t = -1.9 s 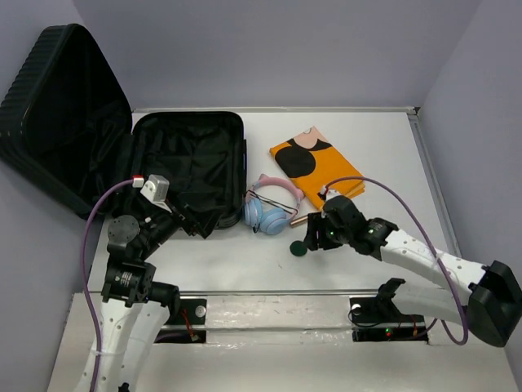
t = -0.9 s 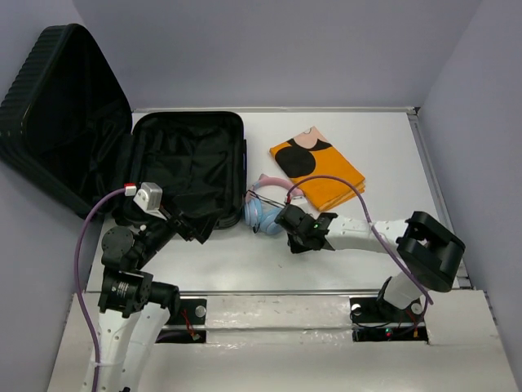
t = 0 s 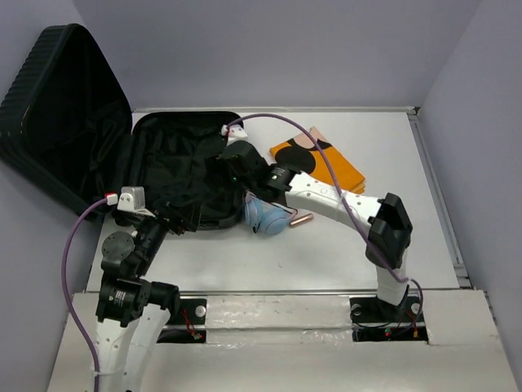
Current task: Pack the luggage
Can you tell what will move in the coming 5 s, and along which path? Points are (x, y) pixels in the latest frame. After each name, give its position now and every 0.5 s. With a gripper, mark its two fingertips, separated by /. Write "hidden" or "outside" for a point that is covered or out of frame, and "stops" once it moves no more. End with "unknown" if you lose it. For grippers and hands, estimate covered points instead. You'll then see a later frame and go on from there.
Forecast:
rose gold lipstick tube: (301, 220) (302, 221) (302, 222) (306, 226) (286, 204) (207, 172) (167, 172) (169, 178) stops
pink and blue cat-ear headphones: (272, 206) (272, 206) (272, 206) (272, 206) (272, 206) (272, 206) (271, 206) (251, 203) (218, 198) (185, 193) (170, 190)
robot's left gripper: (178, 194)/(202, 196) (177, 194)/(201, 196) (179, 194)/(203, 197) (181, 194)/(205, 198) (181, 194)/(205, 198) (181, 194)/(205, 198) (182, 194)/(205, 198) (182, 194)/(206, 198) (184, 194)/(208, 199) (183, 194)/(207, 198) (198, 193)/(220, 196)
robot's right gripper: (210, 179)/(234, 172) (309, 210)/(325, 213) (304, 214)/(321, 220) (304, 217)/(312, 220) (313, 212)/(317, 213) (214, 164)/(235, 164) (298, 199)/(319, 203) (302, 205)/(302, 205) (291, 176)/(292, 176) (237, 167)/(256, 167) (304, 191)/(316, 191)

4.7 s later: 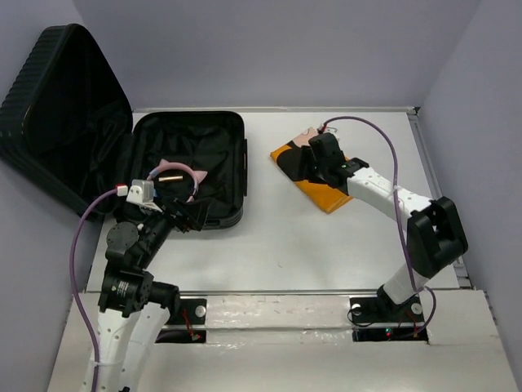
folded orange patterned cloth: (318, 169) (321, 179) (326, 198) (326, 198) (326, 198) (324, 199) (283, 160) (231, 137) (195, 158) stops
robot's left gripper: (187, 193)/(210, 197) (216, 190)/(235, 193) (276, 176)/(301, 181) (288, 168)/(309, 174) (292, 176)/(303, 178) (304, 182)/(304, 182) (301, 150)/(301, 150) (157, 132)/(175, 120) (92, 161)/(121, 142) (64, 235)/(84, 203) (53, 191)/(72, 168)
robot's right gripper: (296, 174)/(313, 176) (312, 195)/(313, 195) (321, 224)/(346, 226) (352, 199)/(375, 210) (351, 211)/(372, 223) (347, 214)/(348, 214) (326, 170)/(326, 170) (226, 133)/(238, 136) (209, 149)/(227, 148) (241, 151)/(257, 143) (257, 212)/(274, 204)

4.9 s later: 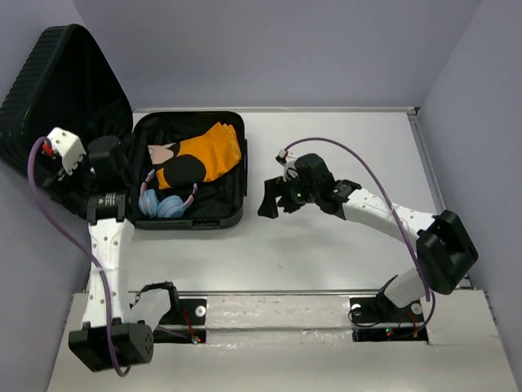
black ribbed suitcase: (122, 139) (123, 138) (166, 147) (215, 158) (250, 176) (250, 177) (247, 178) (232, 196) (261, 198) (262, 198) (260, 184)
pink and blue cat-ear headphones: (170, 190) (170, 190) hidden hidden (242, 217) (243, 218) (243, 216) hidden hidden hidden hidden
robot's left gripper: (51, 197)/(71, 171) (56, 179)/(56, 178) (132, 177)/(133, 177) (215, 177)/(249, 181) (180, 73)/(214, 62) (190, 89)/(208, 79) (218, 115)/(229, 108) (176, 145)/(188, 133) (183, 189)/(202, 180) (177, 159)/(199, 148) (183, 152)/(203, 139)
robot's right gripper: (257, 212)/(275, 204) (239, 201)/(256, 196) (249, 189)/(251, 189) (281, 197)/(283, 197) (317, 209)/(333, 209) (316, 220)/(317, 220) (306, 235)/(306, 235) (303, 185)/(303, 185) (264, 115)/(279, 117) (296, 236)/(296, 236) (306, 230)/(306, 230)

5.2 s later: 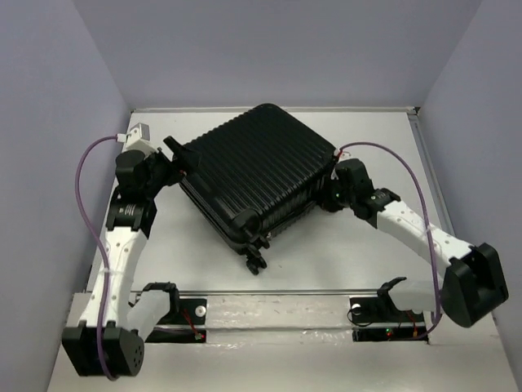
black ribbed suitcase: (259, 177) (248, 164) (248, 163) (248, 163) (252, 159) (257, 156) (256, 161) (256, 162) (256, 156) (256, 150) (256, 149)
robot's left gripper: (179, 164)/(200, 154) (197, 216)/(214, 214) (228, 226)/(243, 227) (245, 225)/(260, 225) (279, 219)/(282, 219) (321, 167)/(321, 167) (277, 185)/(286, 185) (265, 230)/(281, 231) (296, 225)/(296, 225) (282, 206)/(307, 210) (230, 169)/(252, 168)
robot's right gripper: (314, 203)/(314, 203) (291, 226)/(291, 226) (267, 225)/(276, 218) (263, 215)/(265, 213) (277, 220)/(277, 220) (273, 226)/(273, 226) (268, 234)/(268, 234) (266, 235)/(266, 235) (279, 222)/(279, 222) (290, 204)/(295, 204) (280, 221)/(291, 216)

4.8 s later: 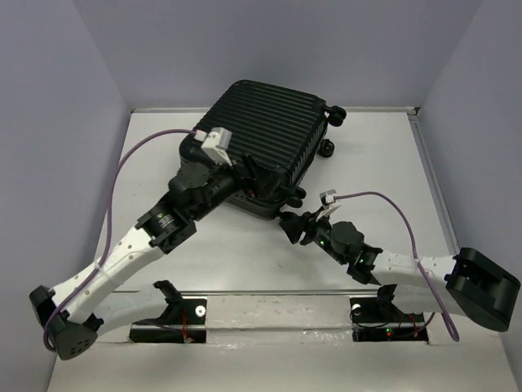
black ribbed suitcase: (256, 149) (256, 149) (256, 149) (257, 148) (260, 145) (259, 140) (261, 140) (271, 147) (293, 162) (283, 163) (282, 160)
robot's left gripper: (261, 172)/(283, 175) (226, 194)/(242, 194) (239, 202)/(248, 202) (255, 204)/(261, 204) (270, 198)/(275, 198) (218, 143)/(243, 139) (179, 143)/(199, 132) (206, 137)/(216, 132) (229, 208)/(231, 207) (213, 202)/(219, 200) (210, 174)/(230, 167)
robot's right gripper: (280, 221)/(290, 217) (287, 214)/(298, 208) (281, 208)/(290, 201) (280, 201)/(280, 201) (274, 207)/(274, 207) (259, 200)/(259, 200) (261, 204)/(261, 204) (265, 209)/(265, 209) (235, 220)/(235, 220) (235, 249)/(252, 235) (329, 140)/(354, 147)

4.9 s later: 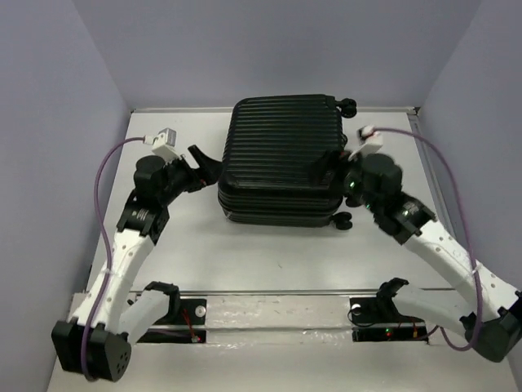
black ribbed suitcase: (285, 160) (271, 162) (257, 163) (254, 163) (254, 163) (253, 163) (255, 161) (259, 157) stops
robot's left gripper: (205, 171)/(225, 165) (224, 178)/(242, 172) (250, 216)/(269, 214) (181, 147)/(203, 139) (200, 210)/(209, 206) (230, 225)/(236, 223) (241, 223)/(245, 221) (255, 211)/(258, 209) (245, 211)/(250, 210) (248, 217)/(253, 216) (254, 217)/(257, 216)
robot's right gripper: (302, 168)/(326, 168) (312, 137)/(334, 143) (277, 113)/(293, 115) (279, 103)/(295, 104) (287, 239)/(293, 233) (271, 239)/(279, 231) (270, 240)/(270, 240) (260, 261)/(260, 261) (285, 233)/(298, 230) (282, 229)/(290, 227) (282, 229)/(282, 229)

